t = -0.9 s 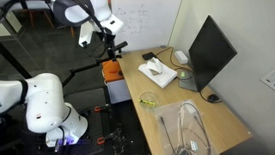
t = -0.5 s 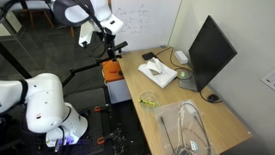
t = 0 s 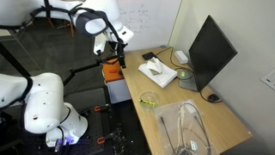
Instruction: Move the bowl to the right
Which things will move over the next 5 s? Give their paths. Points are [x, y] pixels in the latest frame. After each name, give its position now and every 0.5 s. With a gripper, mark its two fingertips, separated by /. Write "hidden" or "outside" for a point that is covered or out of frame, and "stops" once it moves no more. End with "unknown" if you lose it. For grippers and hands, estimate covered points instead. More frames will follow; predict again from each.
clear glass bowl: [149, 101] [149, 101] [149, 101] [149, 101] [149, 101] [149, 101] [149, 101] [149, 101] [148, 99] [149, 88] [147, 85]
yellow highlighter: [147, 102] [147, 102] [147, 102] [147, 102] [147, 102] [147, 102] [147, 102] [147, 102] [147, 100] [147, 89] [146, 85]
gripper: [125, 67]/[123, 57] [134, 77]/[133, 69] [136, 82]/[135, 74] [137, 86]/[136, 79] [140, 91]/[138, 85] [144, 93]/[142, 88] [147, 95]/[145, 91] [147, 95]/[146, 94] [147, 94]/[147, 93] [147, 82]/[146, 82] [145, 79]/[145, 78]

